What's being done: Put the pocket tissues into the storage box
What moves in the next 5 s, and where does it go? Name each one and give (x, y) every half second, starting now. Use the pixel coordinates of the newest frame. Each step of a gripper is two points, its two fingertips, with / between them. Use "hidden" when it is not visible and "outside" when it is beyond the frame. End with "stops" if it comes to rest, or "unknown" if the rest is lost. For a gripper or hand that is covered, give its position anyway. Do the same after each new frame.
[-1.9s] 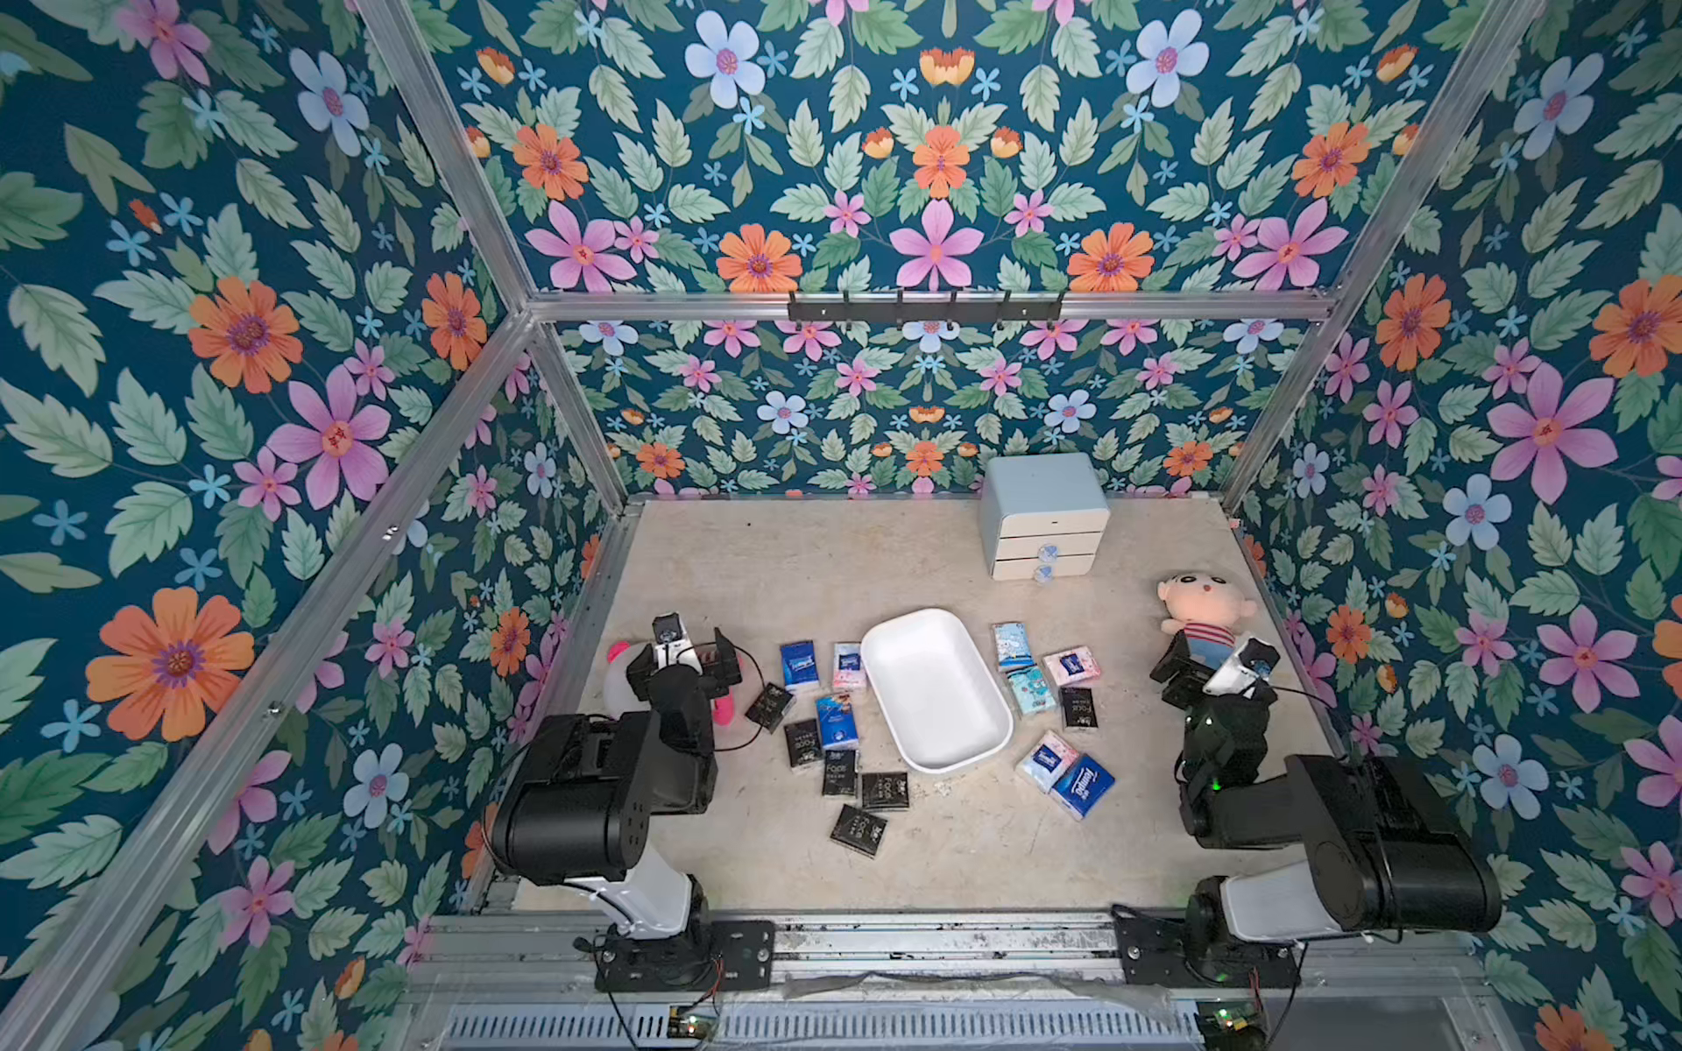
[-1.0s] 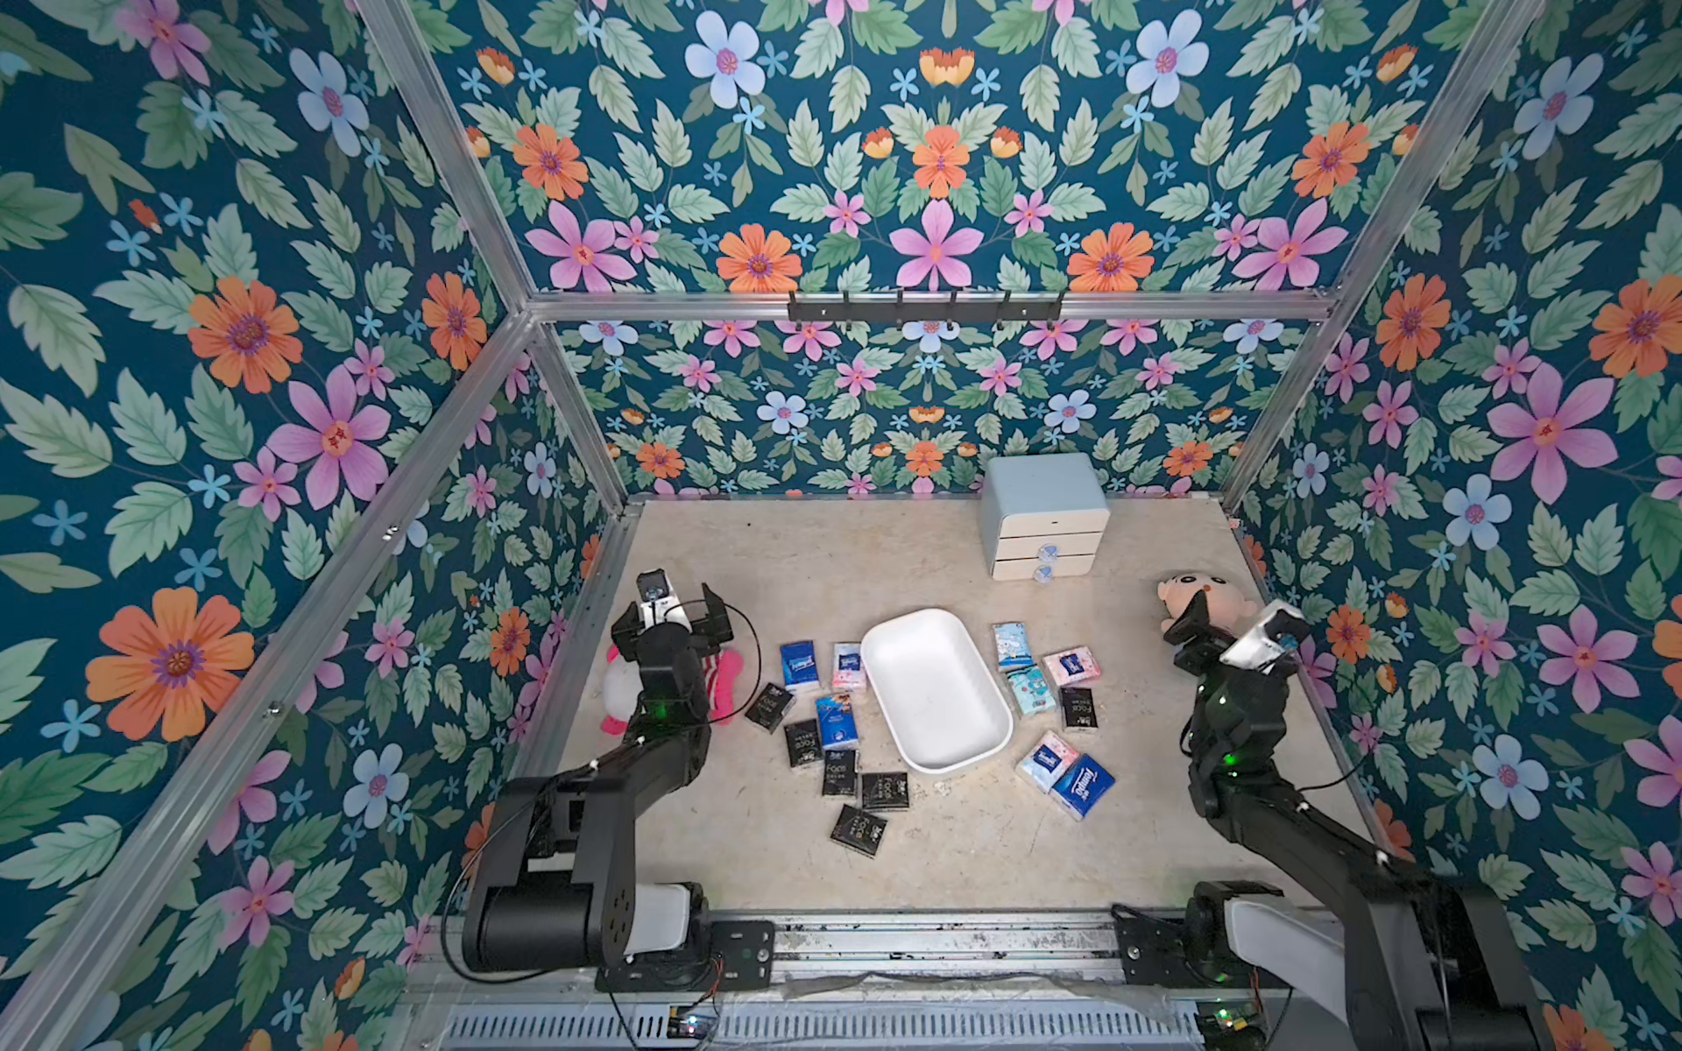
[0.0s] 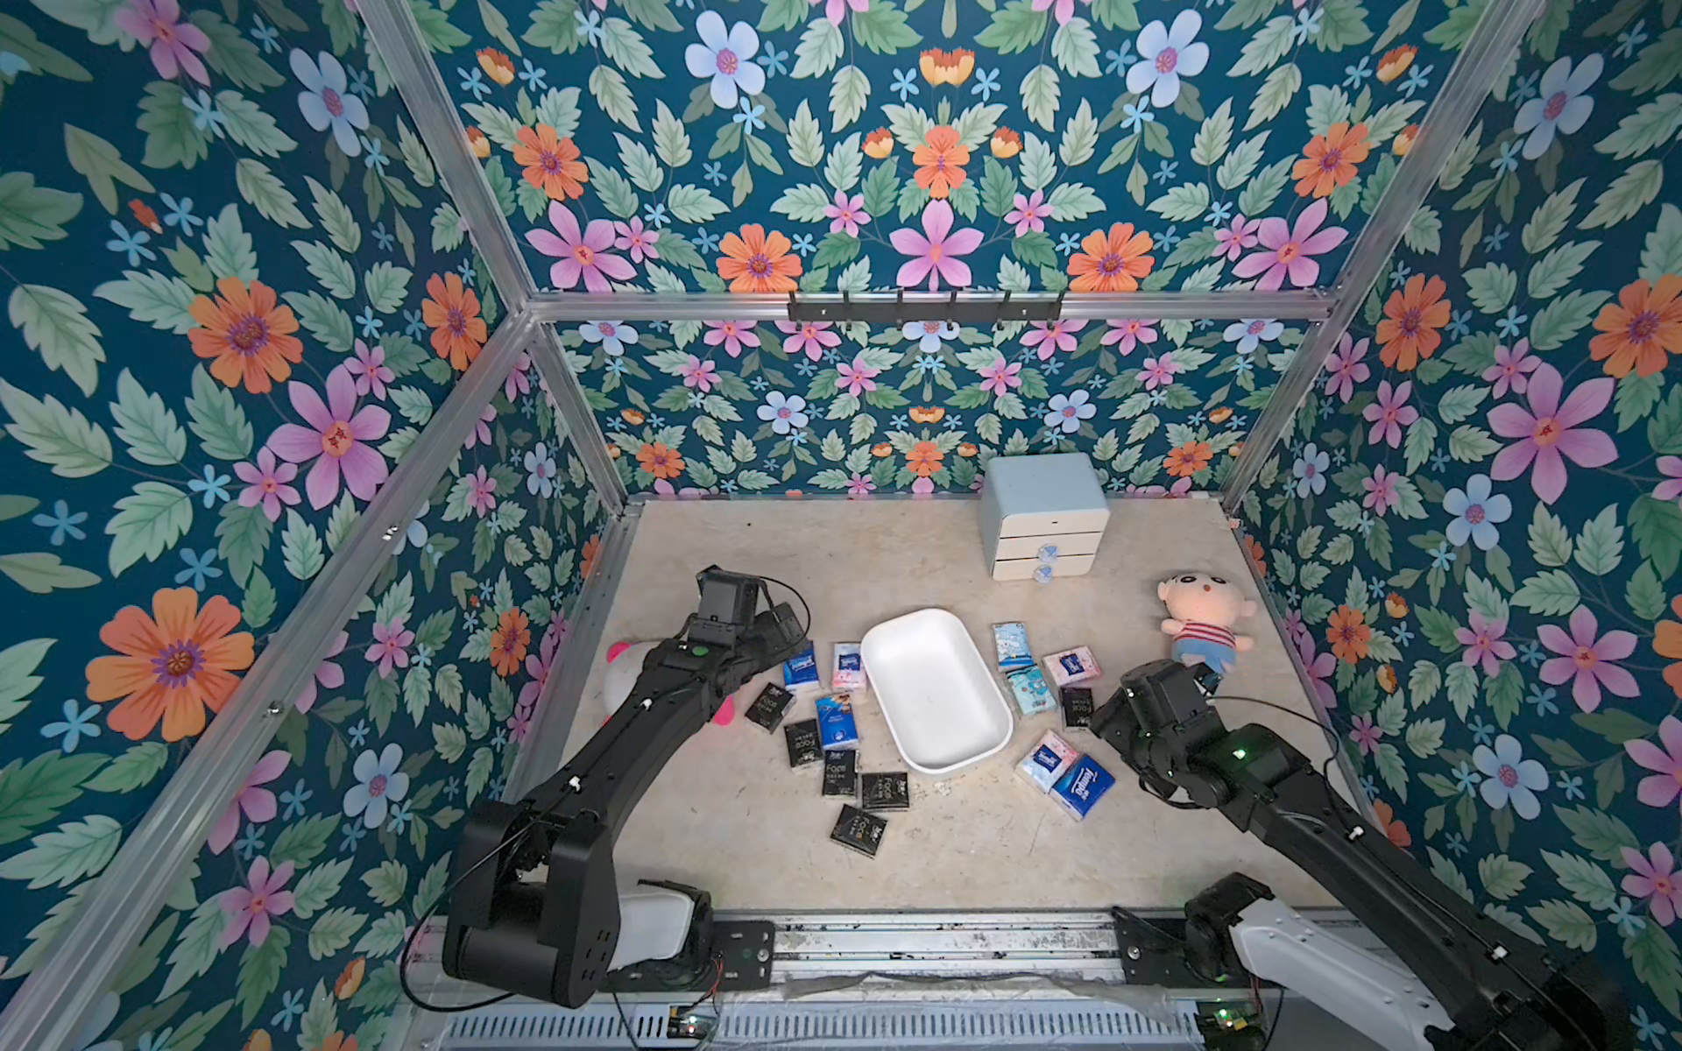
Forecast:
dark blue tissue pack: (1083, 783) (1078, 784) (1075, 786) (1042, 714) (961, 665) (902, 664) stops
left gripper: (765, 649)/(794, 615) (776, 683)/(797, 650) (778, 705)/(794, 671) (788, 682)/(804, 648) (777, 686)/(789, 648) (772, 708)/(783, 673) (778, 701)/(791, 669) (798, 678)/(813, 646) (804, 679)/(820, 645) (799, 694)/(813, 661) (796, 701)/(810, 670)
right gripper: (1099, 720)/(1133, 751) (1069, 755)/(1103, 788) (1060, 771)/(1094, 801) (1028, 709)/(1061, 726) (949, 659)/(972, 683) (889, 658)/(914, 682) (896, 659)/(936, 677) (973, 679)/(1014, 701) (1022, 712)/(1062, 741) (1021, 734)/(1064, 764) (1019, 747)/(1059, 772)

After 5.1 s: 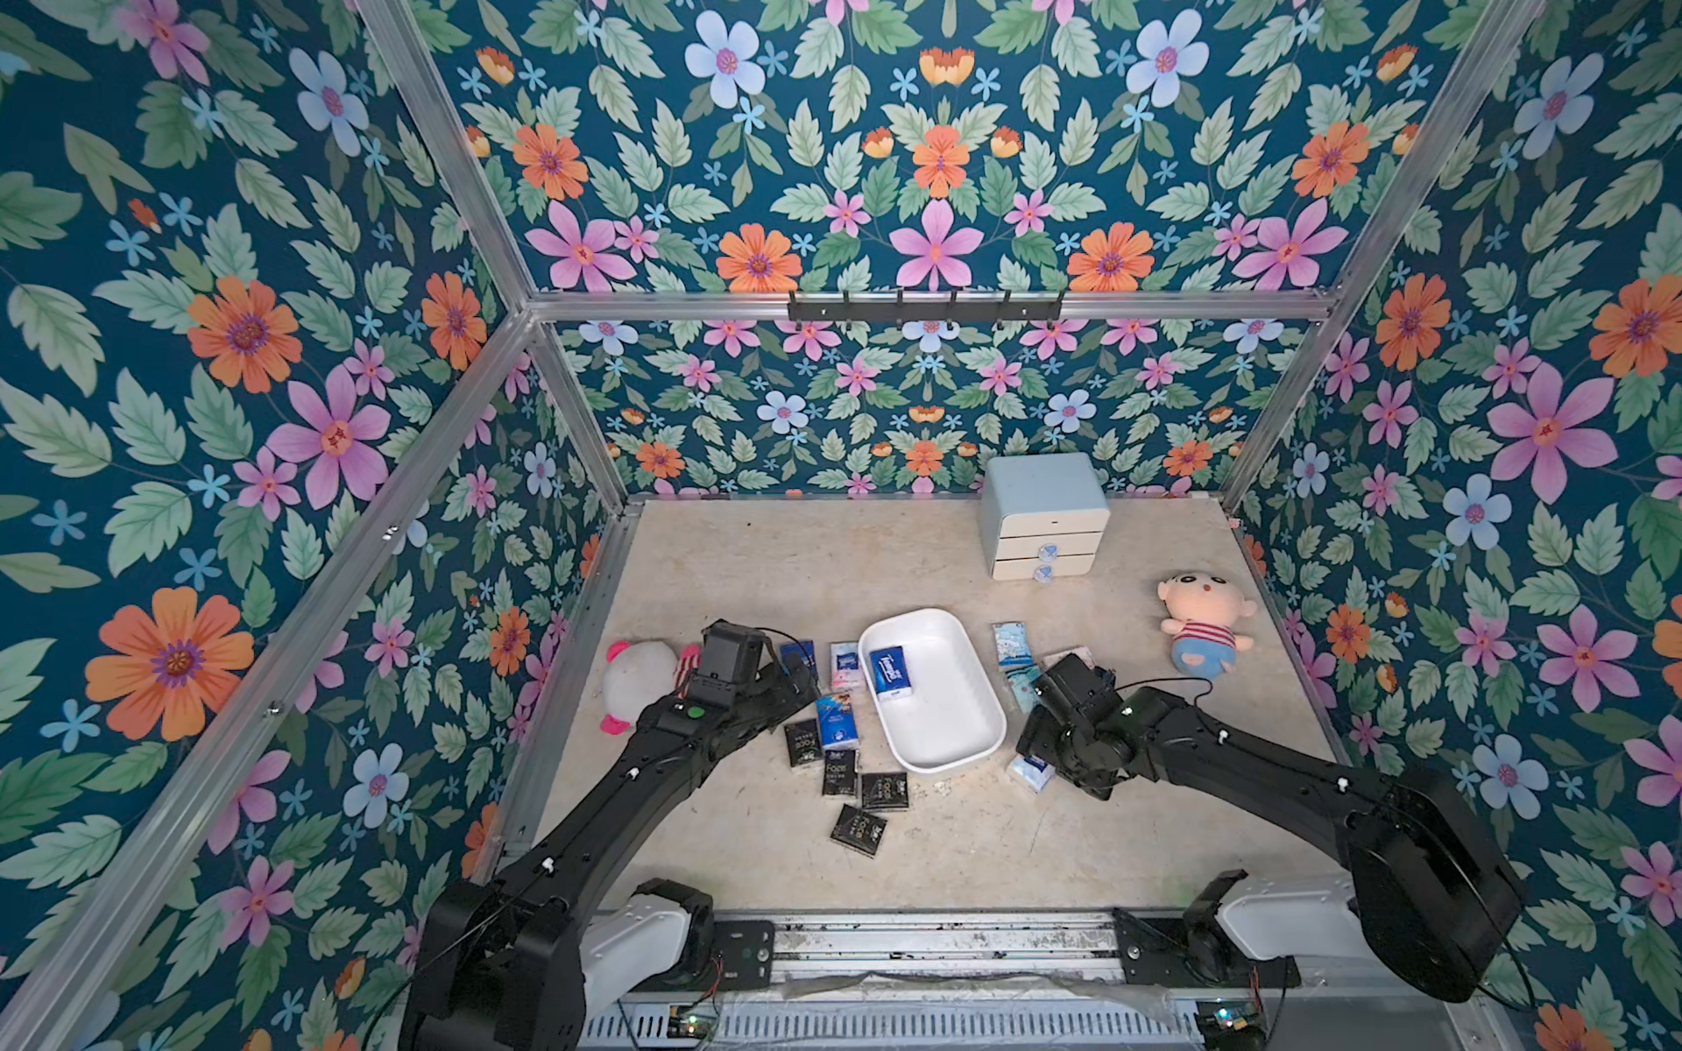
pink and white tissue pack: (1035, 765) (1030, 765) (1041, 736) (962, 670) (904, 659) (886, 658) stops
light blue tissue pack: (1012, 644) (1012, 644) (1012, 644) (1012, 644) (1012, 644) (1012, 644) (1013, 645) (1014, 647) (1014, 649) (1001, 628) (952, 627)
left gripper: (796, 702)/(810, 670) (796, 699)/(810, 667) (804, 694)/(817, 662) (780, 700)/(789, 662) (773, 708)/(770, 668) (775, 707)/(762, 665) (785, 693)/(780, 654) (797, 676)/(803, 641) (810, 660)/(825, 628) (783, 686)/(795, 647) (771, 700)/(761, 656)
right gripper: (1020, 749)/(1059, 772) (1014, 749)/(1054, 772) (1025, 723)/(1062, 741) (944, 659)/(983, 669) (888, 646)/(925, 650) (869, 642)/(911, 644) (903, 635)/(949, 640) (948, 634)/(992, 639) (993, 633)/(1035, 638) (982, 614)/(1022, 618) (933, 614)/(973, 616)

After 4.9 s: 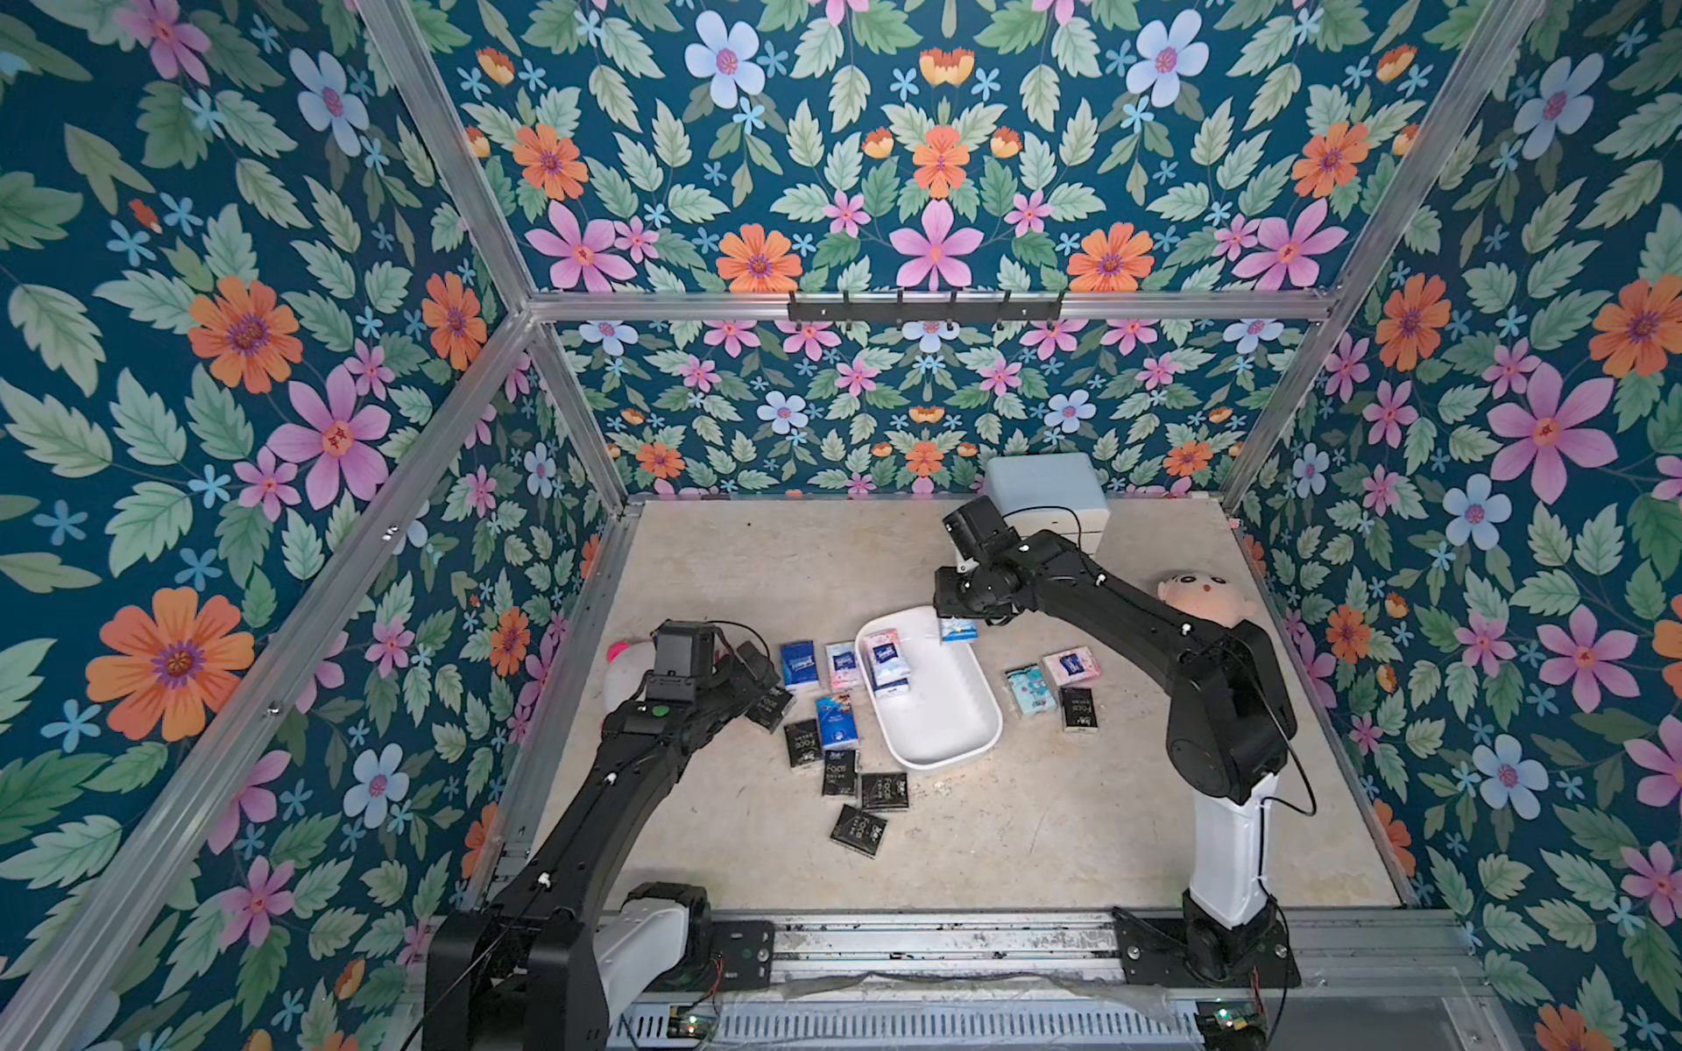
light blue tissue pack: (957, 623) (933, 644) stops
teal patterned tissue pack: (1030, 688) (1030, 688) (1030, 688) (1030, 688) (1032, 691) (1033, 693) (1021, 656) (974, 629) (928, 630) (917, 632) (915, 631)
left gripper: (770, 699)/(762, 654) (773, 704)/(757, 662) (773, 702)/(757, 660) (779, 675)/(779, 638) (823, 657)/(834, 619) (818, 663)/(834, 627) (808, 685)/(824, 652) (792, 706)/(807, 676) (776, 717)/(792, 689) (776, 716)/(792, 687) (786, 707)/(802, 678)
right gripper: (938, 610)/(978, 612) (915, 631)/(954, 633) (899, 628)/(946, 631) (949, 632)/(996, 637) (999, 673)/(1046, 676) (1009, 687)/(1054, 686) (1001, 647)/(1042, 648) (956, 617)/(995, 620) (910, 616)/(951, 618) (920, 613)/(964, 614) (968, 612)/(1018, 625)

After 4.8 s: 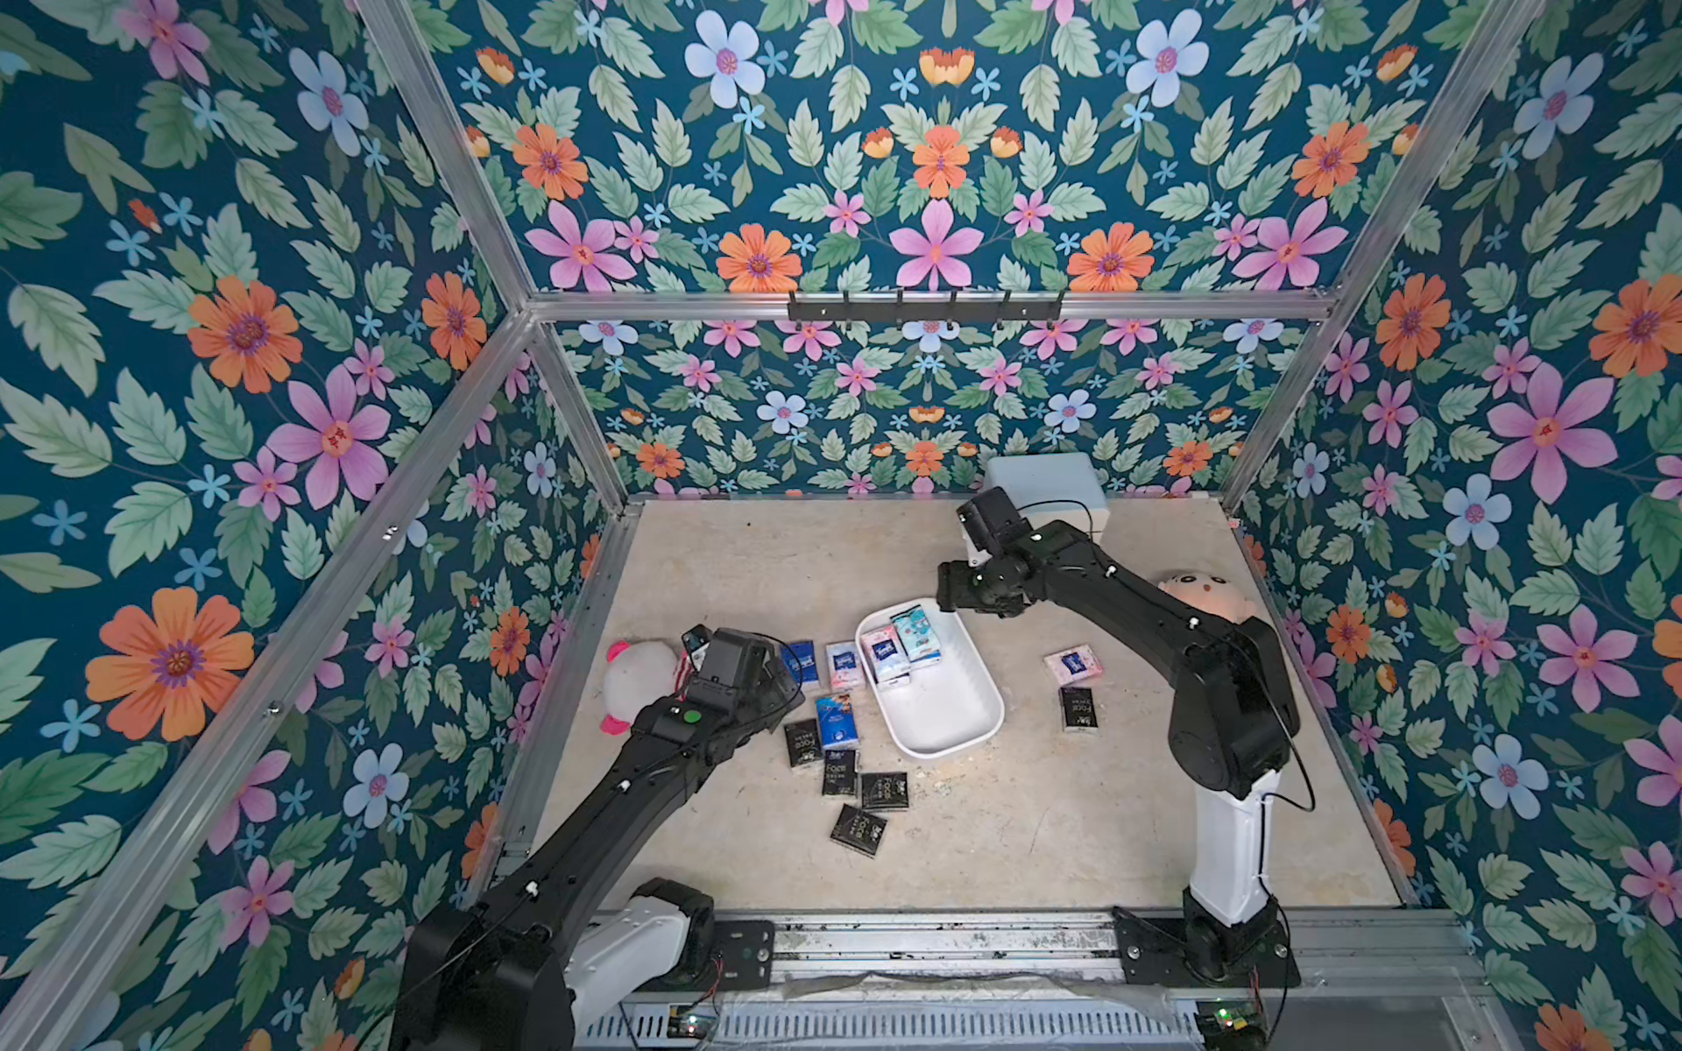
pink tissue pack: (1070, 667) (1070, 667) (1067, 665) (1062, 660) (1056, 654) (1054, 650) (1035, 646) (972, 671) (925, 693) (907, 699) (908, 698)
left gripper: (781, 712)/(796, 683) (794, 701)/(809, 670) (799, 696)/(815, 665) (792, 703)/(808, 673) (786, 709)/(802, 681) (780, 717)/(796, 688) (774, 719)/(780, 686) (771, 708)/(760, 669) stops
right gripper: (941, 604)/(988, 607) (1010, 622)/(1062, 653) (1050, 634)/(1103, 679) (1045, 635)/(1093, 676) (1041, 636)/(1083, 673) (1037, 633)/(1077, 668) (1019, 632)/(1056, 660) (955, 665)/(991, 676) (906, 693)/(944, 691) (886, 698)/(925, 691) (887, 695)/(927, 690)

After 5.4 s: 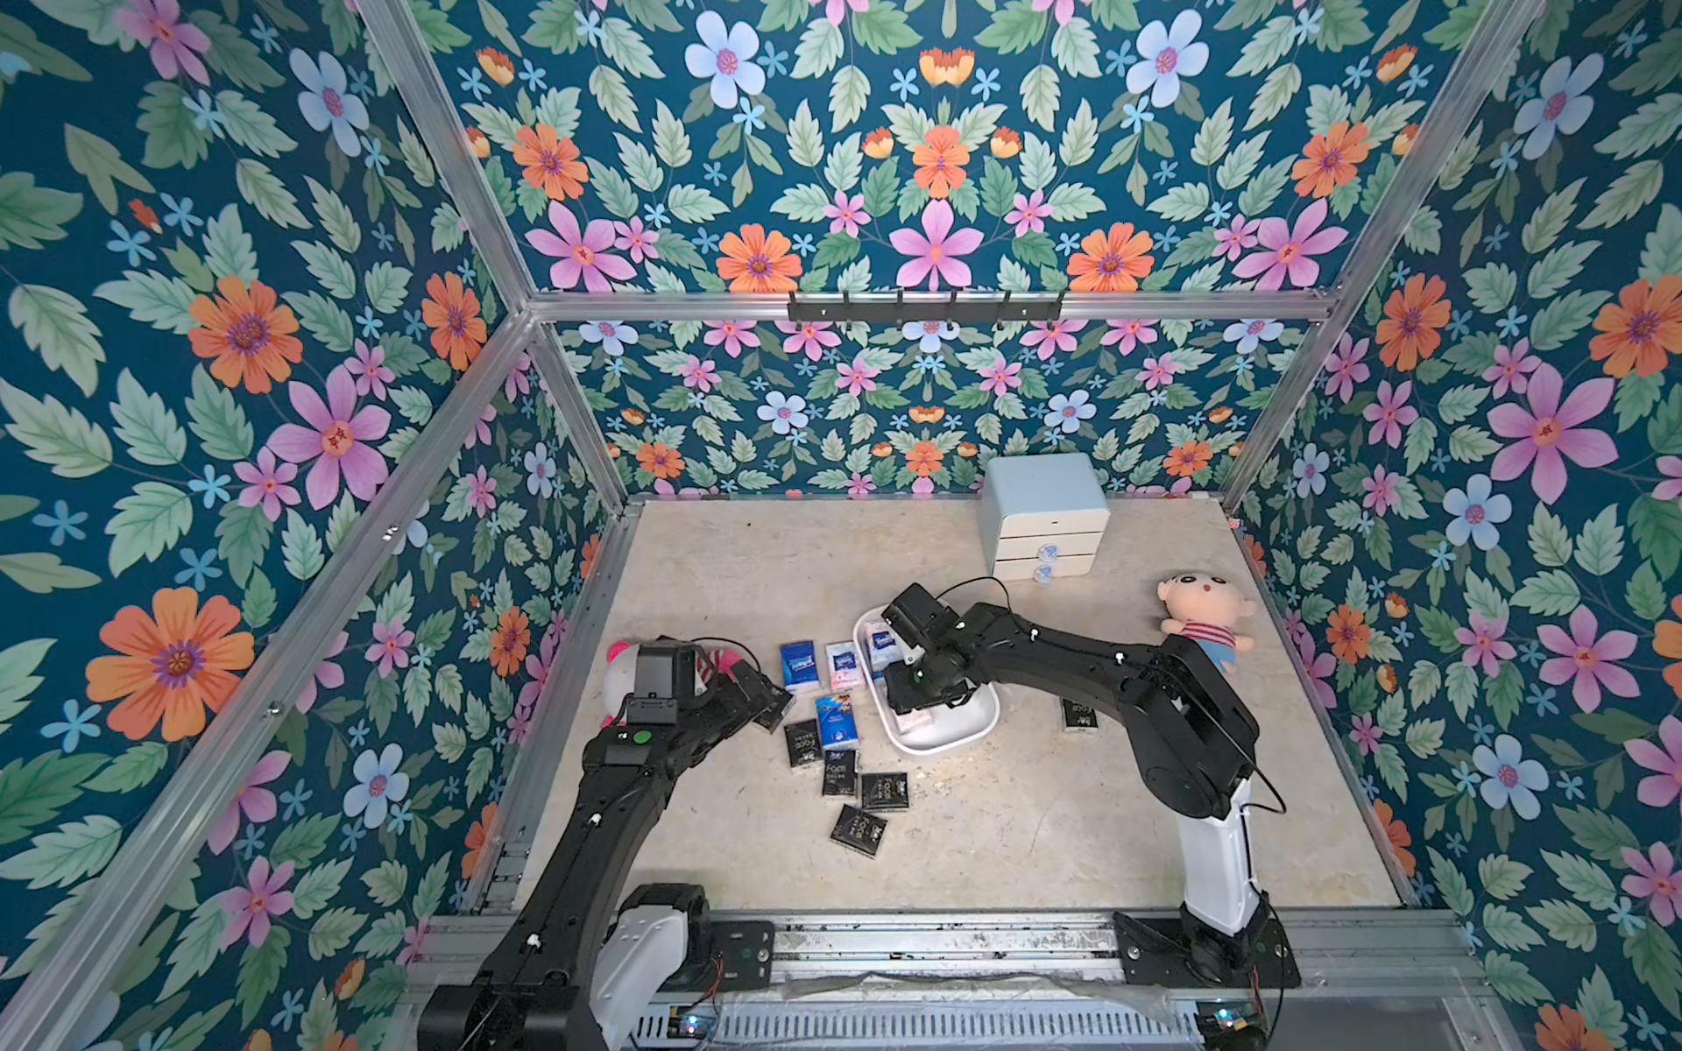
left gripper: (773, 707)/(752, 667) (773, 707)/(752, 667) (782, 707)/(771, 670) (815, 725)/(832, 694) (837, 737)/(867, 713) (828, 728)/(870, 710) (831, 724)/(874, 711) (828, 727)/(872, 715) (824, 730)/(866, 719) (827, 724)/(868, 713) (857, 707)/(896, 694)
right gripper: (891, 702)/(933, 696) (878, 688)/(922, 683) (905, 674)/(947, 676) (954, 650)/(991, 660) (998, 634)/(1023, 655) (1008, 622)/(1032, 646) (1005, 616)/(1029, 640) (1006, 618)/(1029, 641) (1009, 624)/(1032, 645) (1010, 631)/(1035, 652) (1014, 643)/(1040, 664)

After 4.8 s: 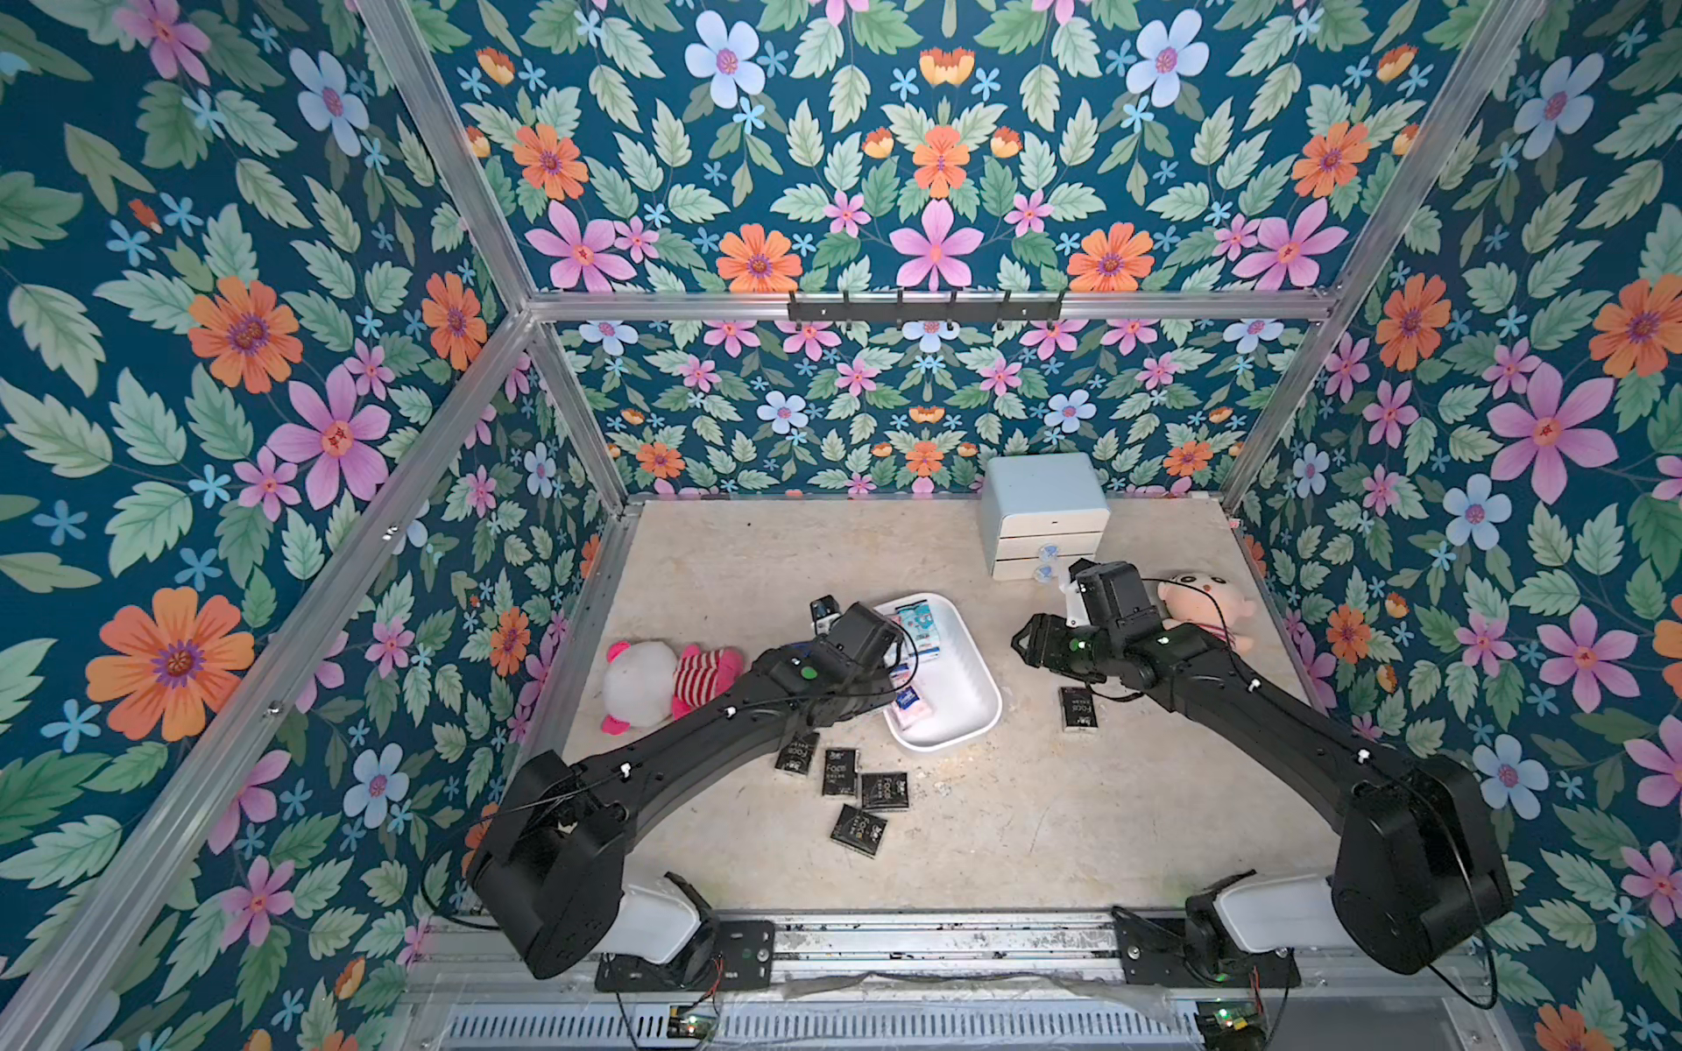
teal patterned tissue pack: (917, 625) hidden hidden hidden (936, 625) (950, 625) hidden (957, 625) (957, 625) hidden hidden
pink tissue pack: hidden hidden hidden hidden (844, 665) (844, 665) (844, 665) (845, 667) (841, 671) (841, 657) (887, 647)
left gripper: (841, 712)/(880, 699) (888, 696)/(928, 683) (888, 696)/(930, 683) (878, 675)/(936, 660) (813, 707)/(849, 687) (791, 710)/(817, 686) (767, 709)/(773, 672) (744, 699)/(736, 659) (740, 697)/(728, 658) (750, 703)/(737, 665) (778, 713)/(768, 677)
right gripper: (1012, 641)/(1038, 662) (1017, 646)/(1043, 667) (1005, 642)/(1031, 663) (975, 652)/(999, 667) (985, 658)/(1001, 673) (997, 660)/(1010, 675) (919, 649)/(948, 660) (834, 647)/(880, 655) (816, 663)/(860, 666) (820, 655)/(862, 657) (867, 649)/(908, 651)

